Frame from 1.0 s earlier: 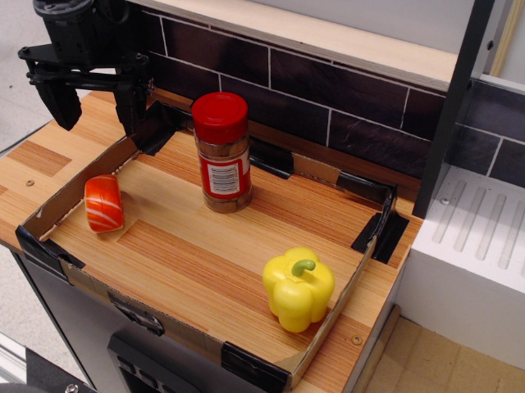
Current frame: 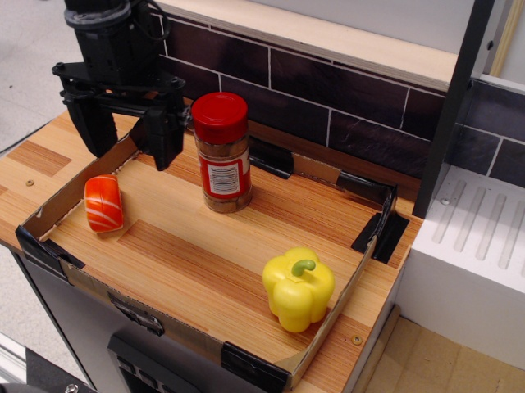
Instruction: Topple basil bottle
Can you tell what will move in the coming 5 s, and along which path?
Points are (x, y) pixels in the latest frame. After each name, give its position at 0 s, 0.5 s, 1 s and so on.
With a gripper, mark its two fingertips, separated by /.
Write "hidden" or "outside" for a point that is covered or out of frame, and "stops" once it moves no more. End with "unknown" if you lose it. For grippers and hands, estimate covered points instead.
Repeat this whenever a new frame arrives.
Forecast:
basil bottle with red cap: (223, 153) (224, 152) (225, 151) (227, 147) (230, 142) (233, 134) (237, 115) (230, 123) (228, 147) (197, 178) (190, 206)
black robot gripper: (99, 156)/(162, 170) (137, 148)/(202, 156) (174, 139)/(242, 142) (191, 130)/(259, 131) (195, 123)/(261, 120) (198, 113)/(261, 108) (197, 99)/(258, 89) (186, 109)/(244, 102) (179, 143)/(241, 146) (142, 207)/(206, 215) (139, 248)/(206, 253)

